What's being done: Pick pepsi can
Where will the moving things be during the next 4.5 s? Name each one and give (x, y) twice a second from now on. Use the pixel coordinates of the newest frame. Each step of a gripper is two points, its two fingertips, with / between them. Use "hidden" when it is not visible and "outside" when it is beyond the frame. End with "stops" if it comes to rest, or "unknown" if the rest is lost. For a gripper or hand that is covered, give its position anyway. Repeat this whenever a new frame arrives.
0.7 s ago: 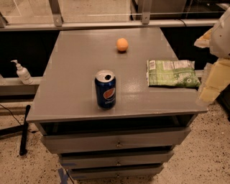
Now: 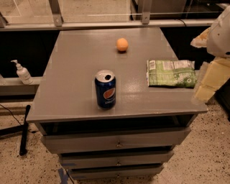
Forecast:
blue pepsi can: (106, 89) (106, 89) (106, 89) (104, 89) (103, 89) (103, 88) (103, 83) (110, 75) (118, 58) (117, 56)
robot gripper: (191, 43)/(194, 102) (158, 53)/(158, 109) (124, 62)/(121, 116) (115, 62)/(111, 112) (107, 61)/(100, 109) (101, 63)/(93, 103) (101, 69)/(95, 92) (107, 62)/(101, 82) (115, 45)/(108, 63) (114, 43)/(107, 62)

